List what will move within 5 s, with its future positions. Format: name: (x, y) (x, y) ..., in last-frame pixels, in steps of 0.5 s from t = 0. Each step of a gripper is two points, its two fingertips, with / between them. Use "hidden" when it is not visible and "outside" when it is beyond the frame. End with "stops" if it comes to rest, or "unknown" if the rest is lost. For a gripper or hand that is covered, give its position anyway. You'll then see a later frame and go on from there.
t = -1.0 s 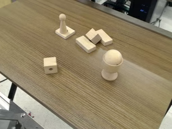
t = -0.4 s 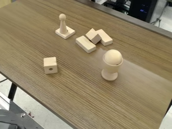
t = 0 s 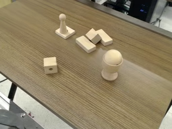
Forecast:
solid wooden cube: (94, 36) (94, 36) (94, 36) (94, 36) (94, 36) (94, 36) (94, 36) (94, 36) (94, 36) (95, 35) (95, 27)
black robot gripper: outside (72, 13)/(92, 3) (72, 24)/(90, 14) (73, 31)/(91, 21) (77, 34)/(94, 24) (81, 37)/(97, 26) (84, 39)/(100, 29) (85, 41)/(101, 31) (87, 40)/(100, 32) (90, 39)/(100, 31) (88, 30)/(100, 22)

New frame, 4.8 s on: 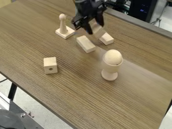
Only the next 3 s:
solid wooden cube: (98, 31) (90, 21) (82, 9) (69, 2) (46, 4) (33, 15) (28, 30)
black robot gripper: (91, 34)/(102, 26) (84, 23)/(96, 17) (75, 11)/(89, 5) outside (31, 6)/(43, 0) (28, 16)/(40, 10) (23, 33)/(34, 26)

